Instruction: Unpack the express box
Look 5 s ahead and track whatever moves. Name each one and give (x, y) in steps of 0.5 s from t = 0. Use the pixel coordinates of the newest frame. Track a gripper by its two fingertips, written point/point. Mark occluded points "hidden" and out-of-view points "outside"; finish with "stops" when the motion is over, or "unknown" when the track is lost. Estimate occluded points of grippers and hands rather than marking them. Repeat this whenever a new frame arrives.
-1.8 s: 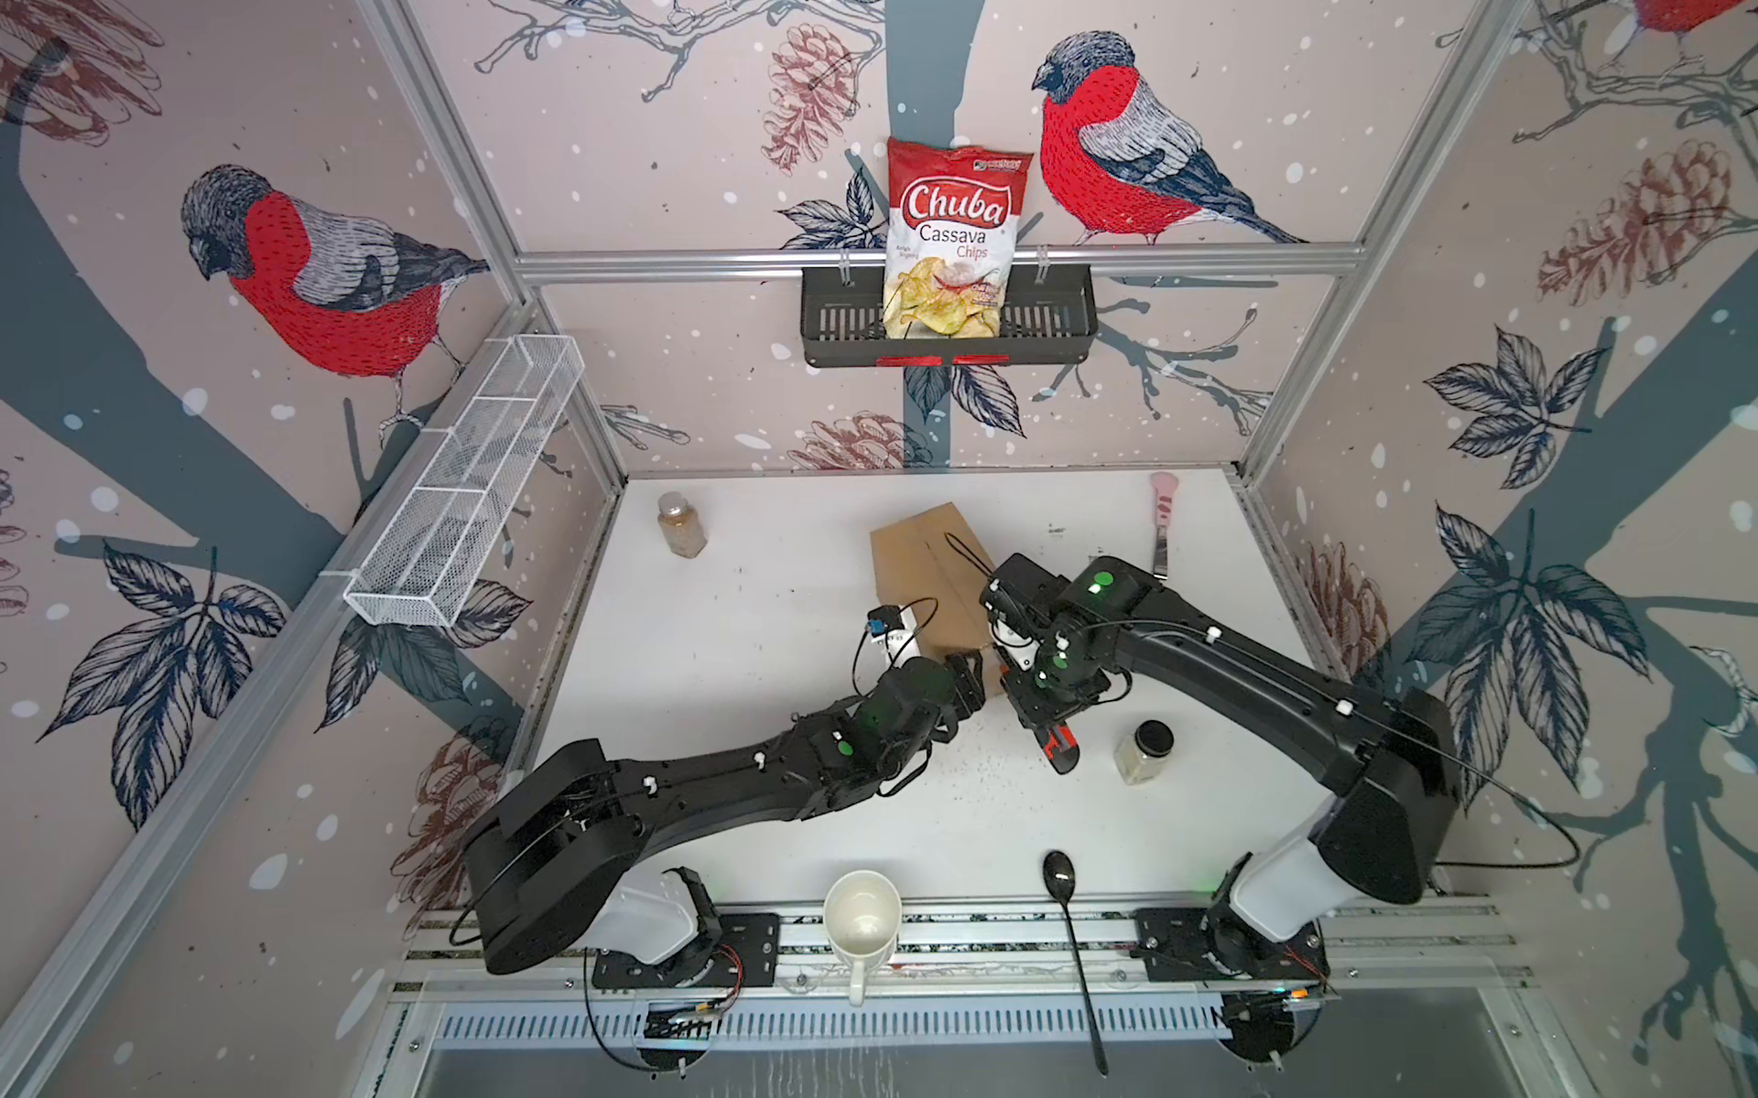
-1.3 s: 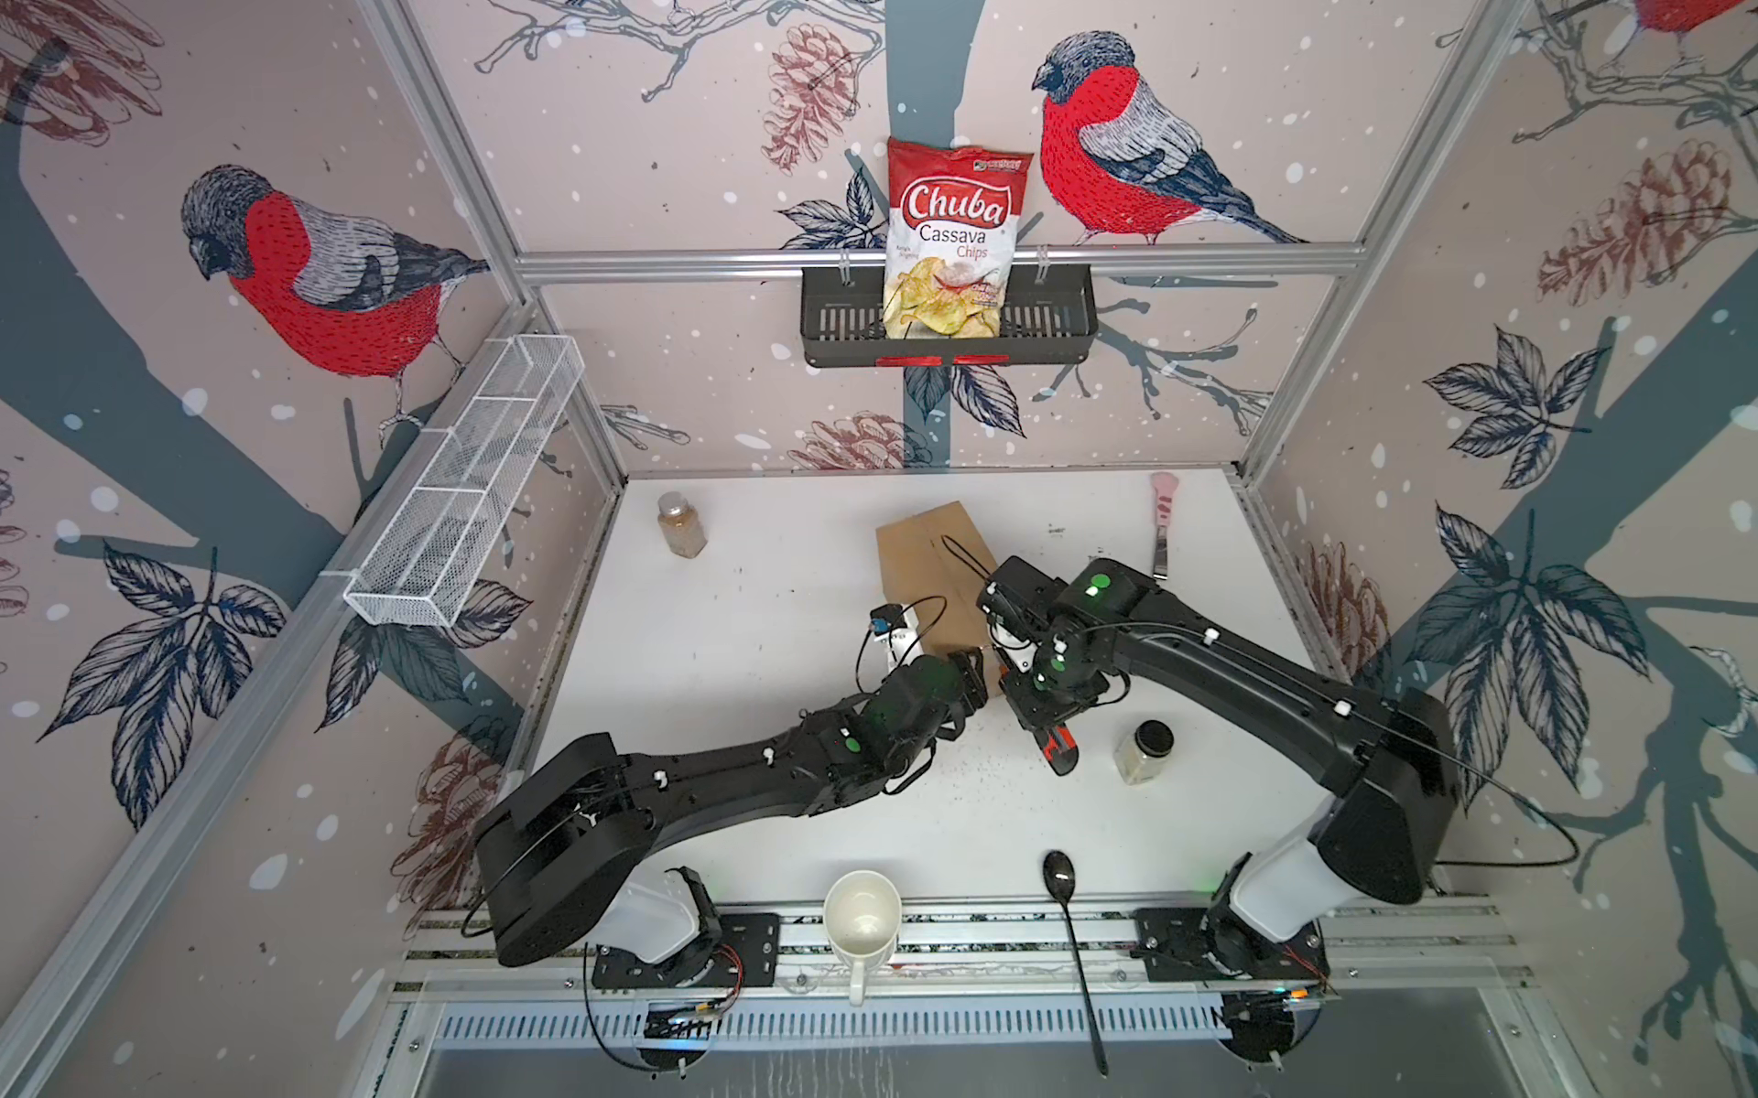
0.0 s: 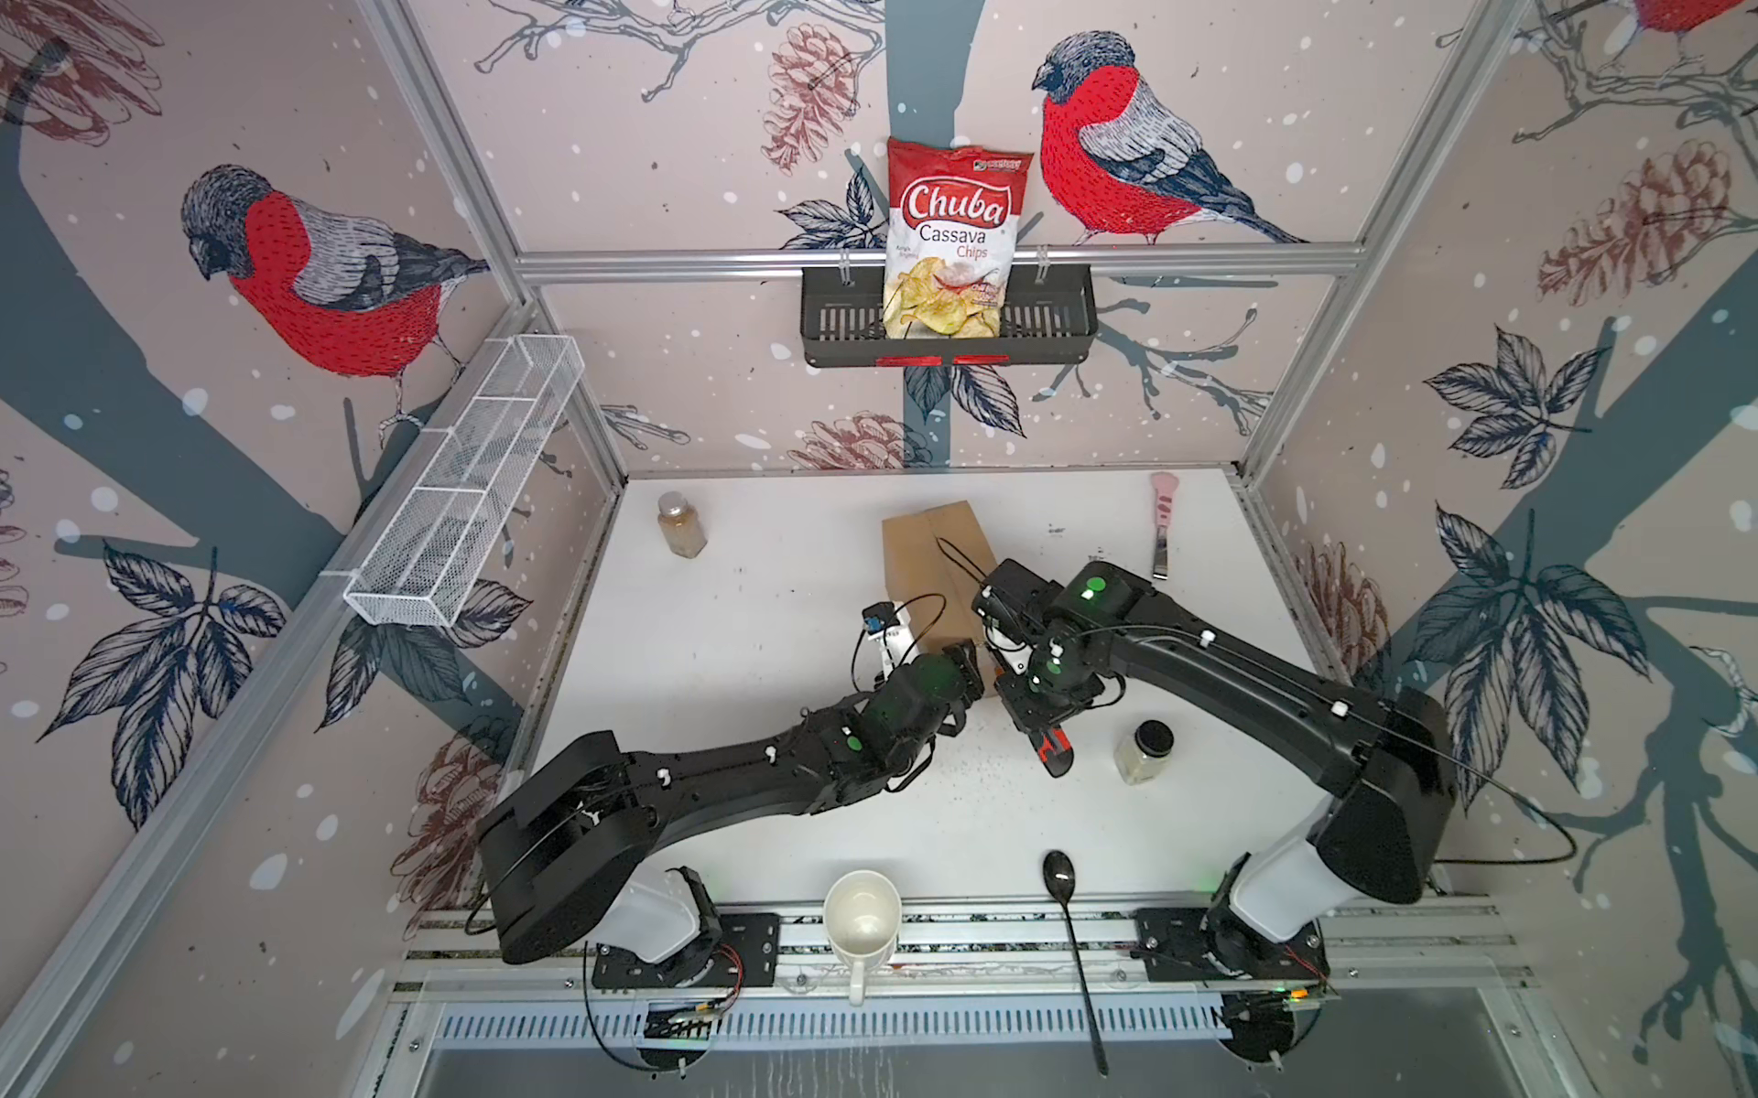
brown cardboard box: (945, 598) (947, 602) (948, 604) (948, 604) (958, 604) (983, 604) (987, 606) (980, 603) stops
robot's left gripper: (926, 660)/(970, 643) (920, 661)/(965, 644) (901, 665)/(930, 653) (883, 662)/(904, 652) (908, 654)/(928, 644) (912, 647)/(932, 637) (908, 645)/(928, 636) (920, 655)/(941, 646) (941, 664)/(963, 659) stops

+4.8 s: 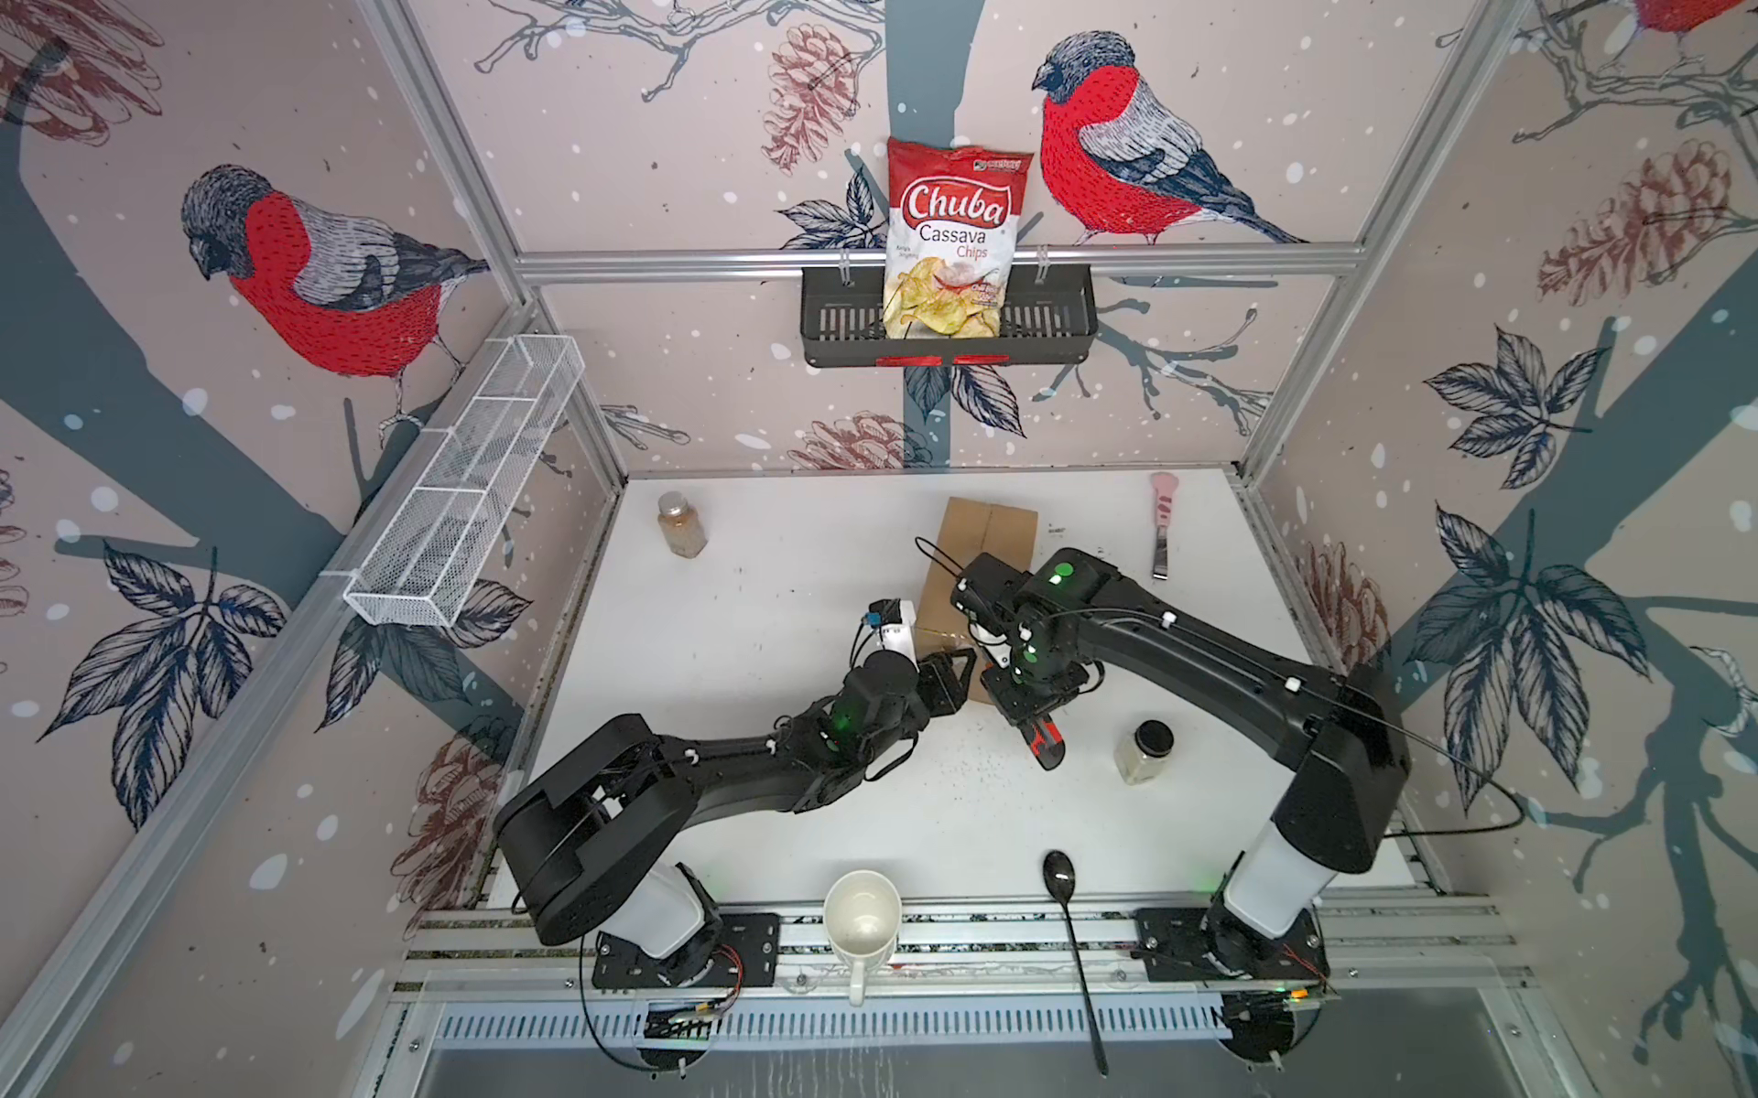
brown cardboard box: (972, 601) (979, 595) (990, 586) (998, 580) (1005, 577) (1004, 578) (997, 579) (988, 580) stops
red and black utility knife: (1033, 719) (1037, 713) (1047, 707) stops
robot's left gripper: (952, 658)/(973, 653) (949, 659)/(971, 654) (915, 638)/(937, 633) (914, 622)/(924, 620) (956, 608)/(964, 608) (967, 616)/(974, 616) (976, 624)/(981, 624) (967, 623)/(971, 622) (957, 625)/(962, 625) stops
robot's right gripper: (1013, 720)/(1034, 708) (1018, 713)/(1040, 702) (1028, 704)/(1051, 694) (1044, 695)/(1068, 688) (1048, 696)/(1072, 690) (1043, 698)/(1068, 693) stops

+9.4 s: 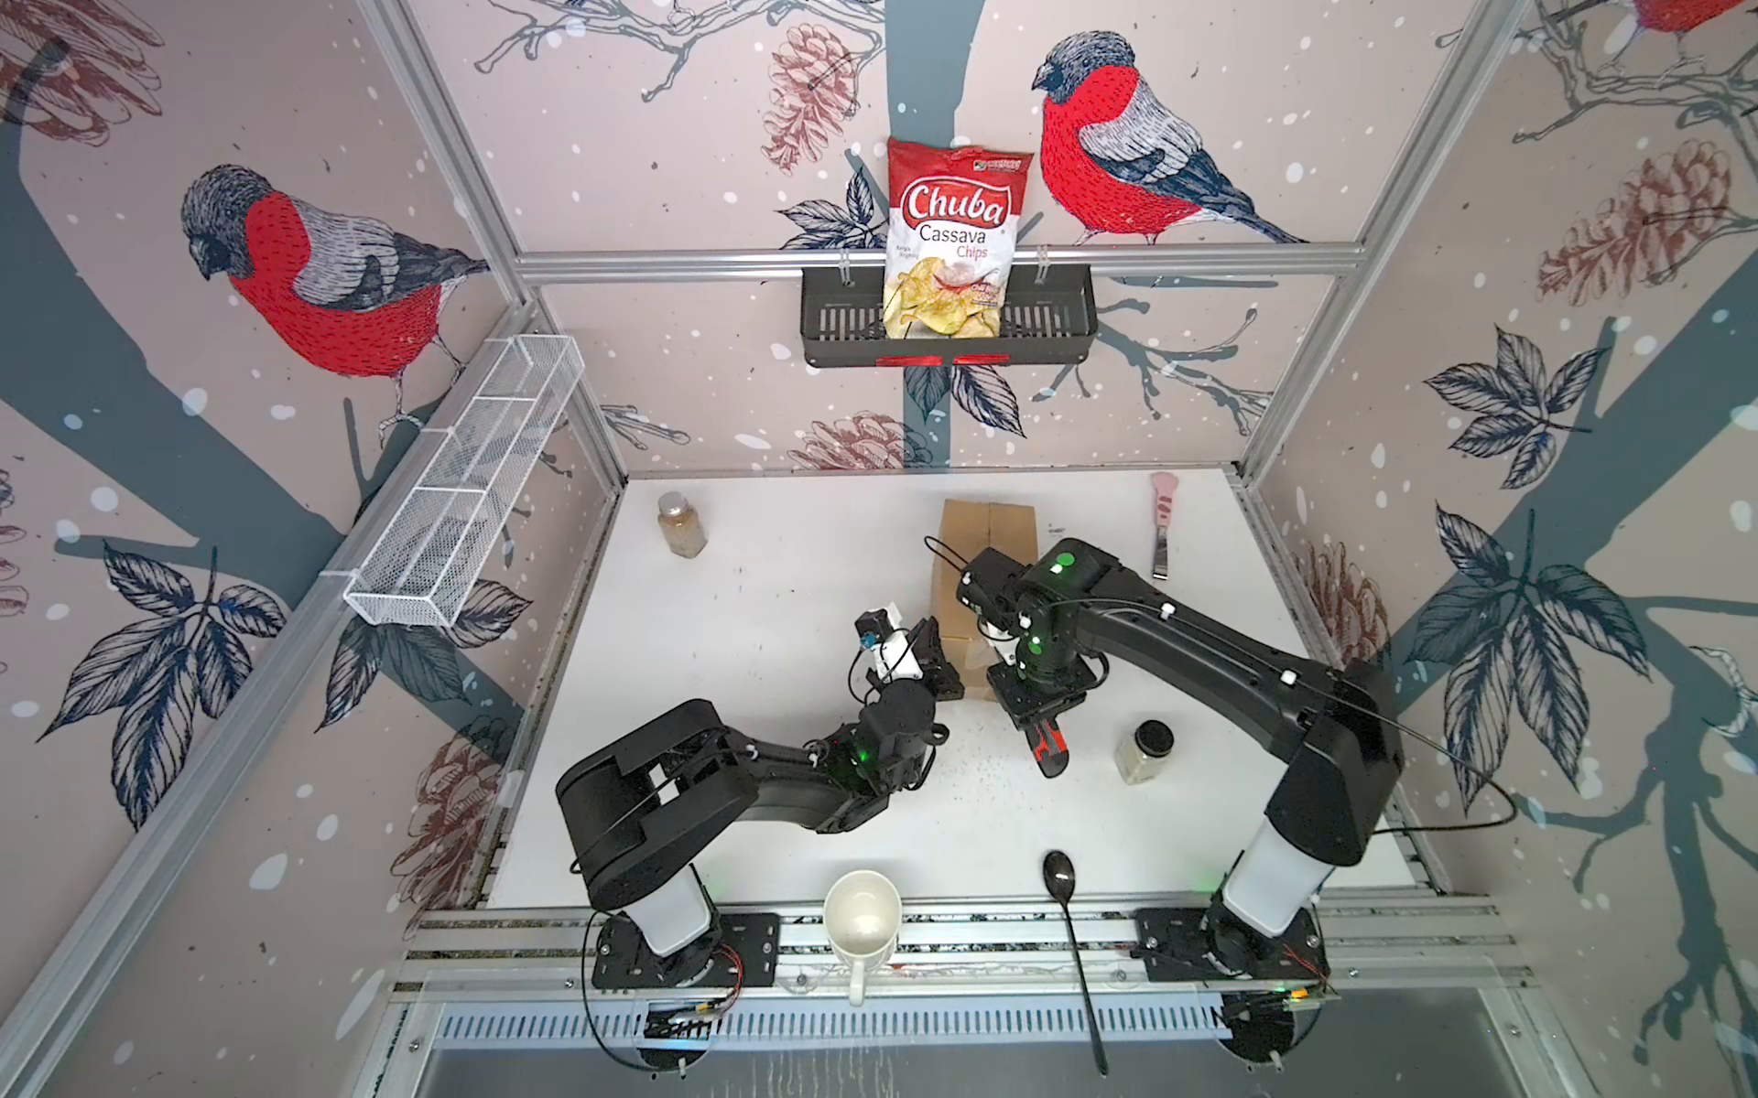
red and black utility knife: (1036, 725) (1034, 722) (1032, 719) (1030, 716) (1041, 750) (1048, 747) (1048, 740) (1047, 736) (1060, 692) (1074, 648) (1088, 604)
robot's left gripper: (930, 622)/(937, 621) (920, 626)/(928, 625) (906, 614)/(920, 612) (893, 601)/(908, 600) (889, 600)/(904, 599) (934, 614)/(954, 616) (1000, 692)/(1005, 694) (1013, 673)/(1018, 675) (999, 648)/(1004, 648) (990, 641)/(997, 642) (918, 615)/(925, 615)
robot's right gripper: (1018, 726)/(1040, 716) (1014, 731)/(1036, 720) (1013, 712)/(1035, 703) (1010, 713)/(1034, 706) (1020, 748)/(1044, 741) (1031, 744)/(1055, 737) (1026, 729)/(1050, 722) (1029, 729)/(1053, 722) (1034, 739)/(1058, 732) (1038, 715)/(1063, 710) (1075, 598)/(1099, 597)

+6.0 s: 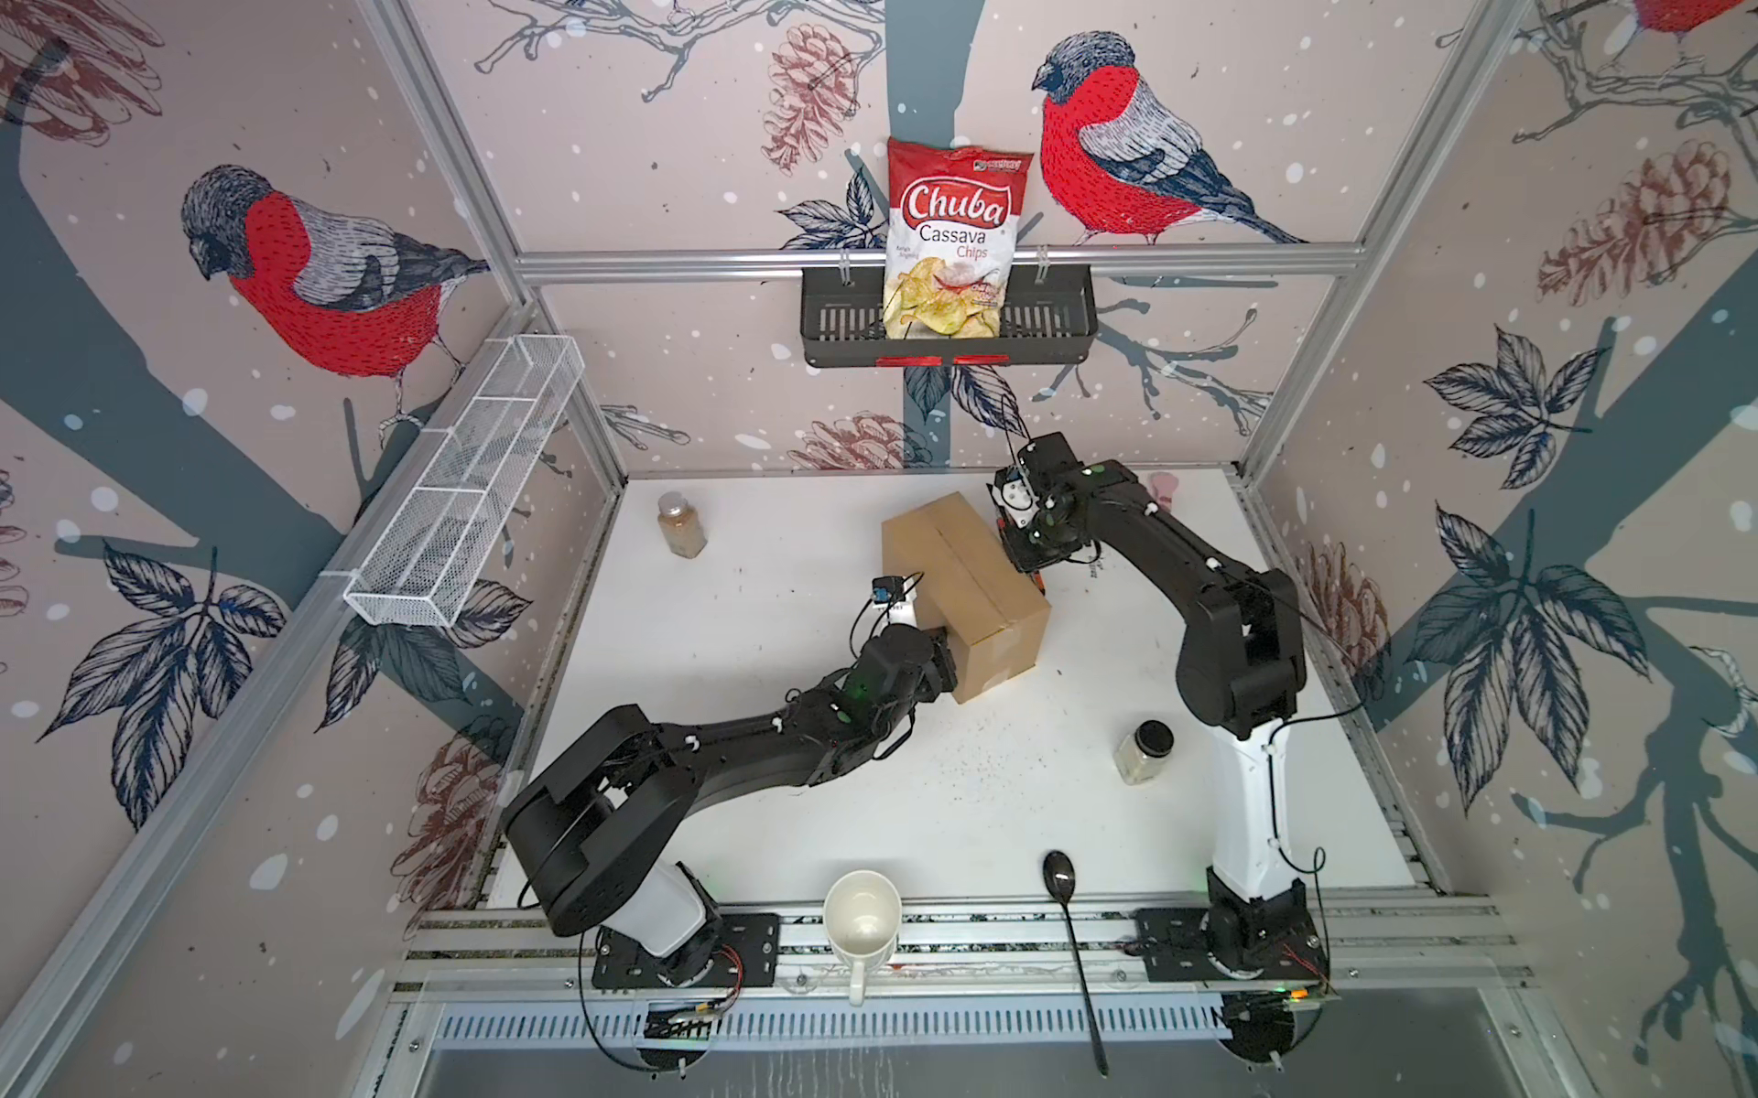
red and black utility knife: (1027, 560) (1036, 598) (1066, 596) (1068, 621) (1070, 627) (1071, 624) (1075, 609) (1069, 565) (1047, 549) stops
robot's left gripper: (943, 632)/(947, 632) (890, 629)/(897, 628) (922, 593)/(942, 592) (925, 584)/(946, 584) (921, 589)/(941, 589) (918, 592)/(939, 592) (919, 594)/(943, 594) (968, 563)/(1006, 564) (998, 560)/(1034, 558) (1020, 550)/(1046, 545) (1037, 541)/(1047, 538)
robot's right gripper: (1005, 568)/(1022, 561) (1020, 602)/(1039, 598) (1053, 599)/(1073, 596) (1058, 625)/(1078, 622) (1060, 632)/(1080, 630) (1060, 637)/(1087, 636) (1069, 641)/(1082, 641) (1066, 592)/(1087, 591) (1046, 581)/(1068, 577) (1040, 588)/(1063, 583) (1034, 592)/(1056, 586)

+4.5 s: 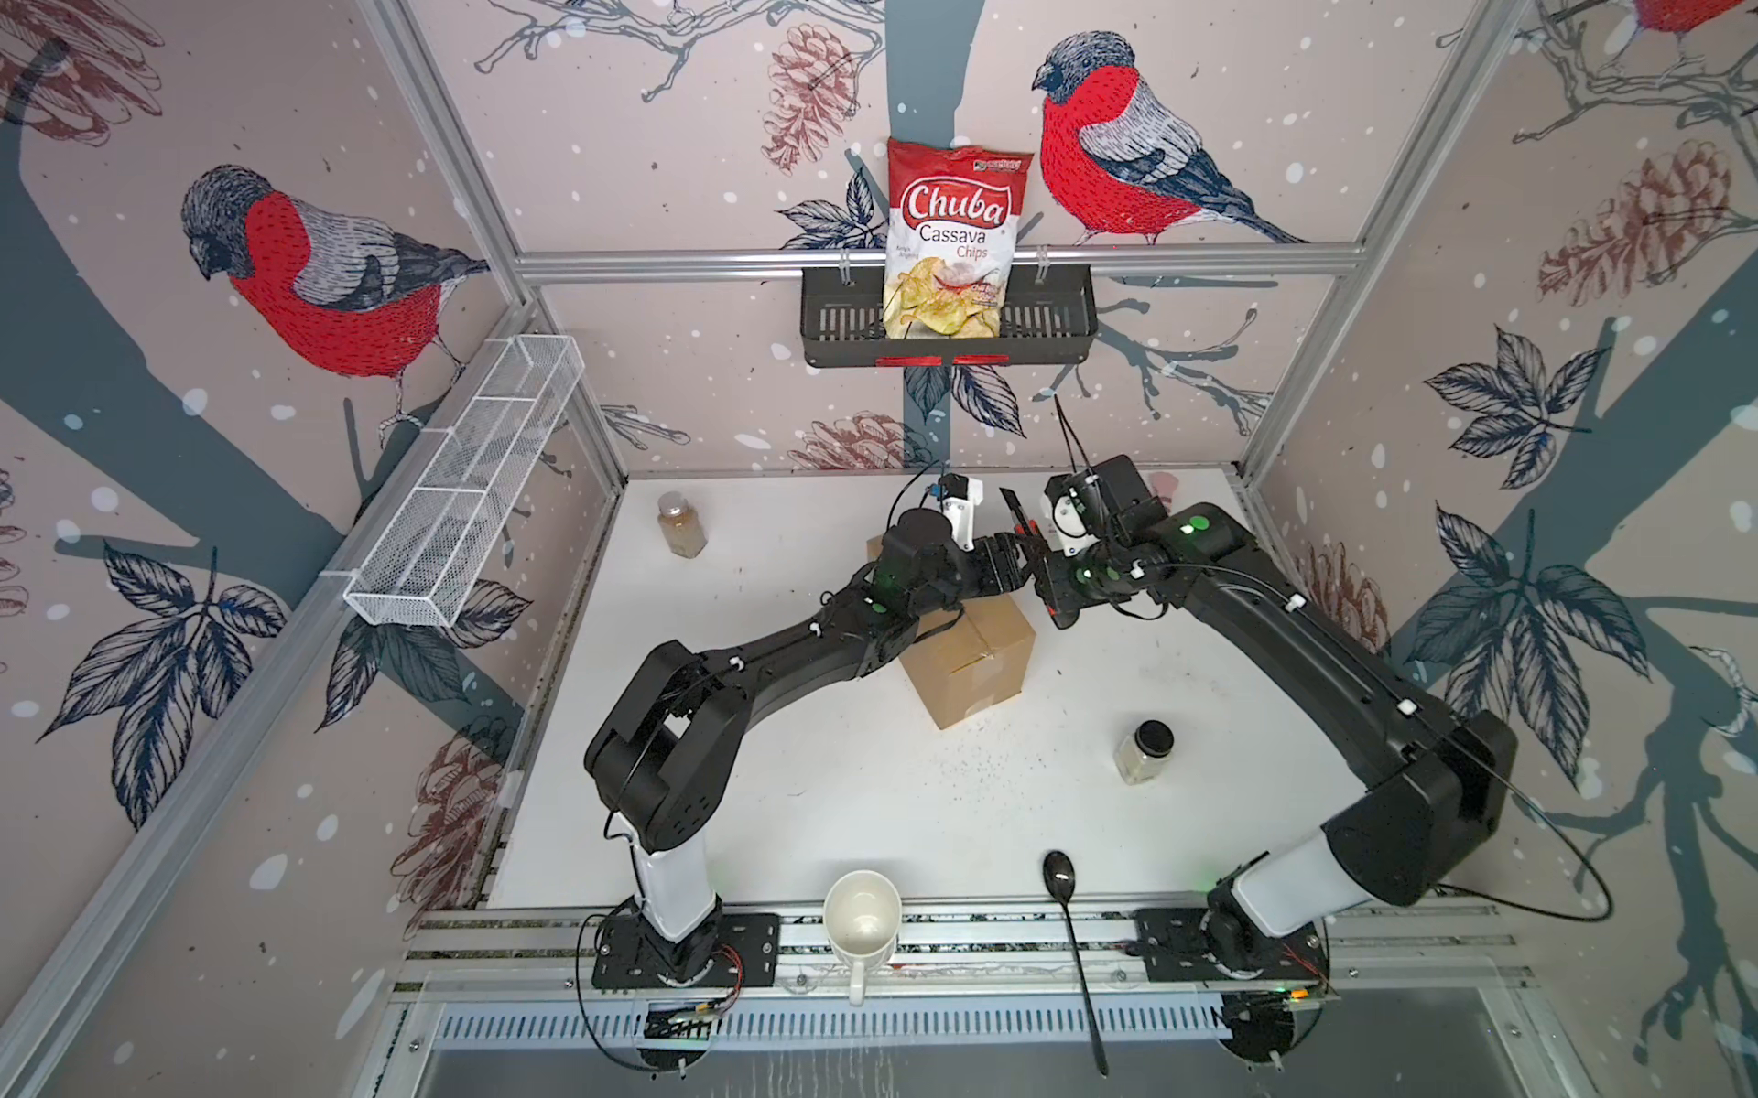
red and black utility knife: (1038, 557) (1036, 557) (1036, 554) (1023, 551) (1017, 545) (1016, 541) (1021, 547) (1050, 615) (1085, 697) (1070, 713) (1055, 719)
robot's left gripper: (1020, 550)/(1046, 545) (1037, 541)/(1047, 538) (1042, 537)/(1047, 535) (1031, 535)/(1034, 531) (1032, 523)/(1034, 520) (1028, 522)/(1030, 519) (1028, 536)/(1034, 527) (1000, 563)/(1024, 552) (920, 615)/(952, 608) (893, 656)/(917, 650) (891, 671)/(914, 665)
robot's right gripper: (1040, 588)/(1063, 583) (1034, 592)/(1056, 586) (1035, 592)/(1058, 586) (1031, 583)/(1060, 574) (1020, 575)/(1049, 565) (1017, 571)/(1038, 564) (1020, 575)/(1041, 567) (1051, 629)/(1075, 625) (1079, 730)/(1105, 727) (1070, 762)/(1094, 759) (1052, 754)/(1077, 751)

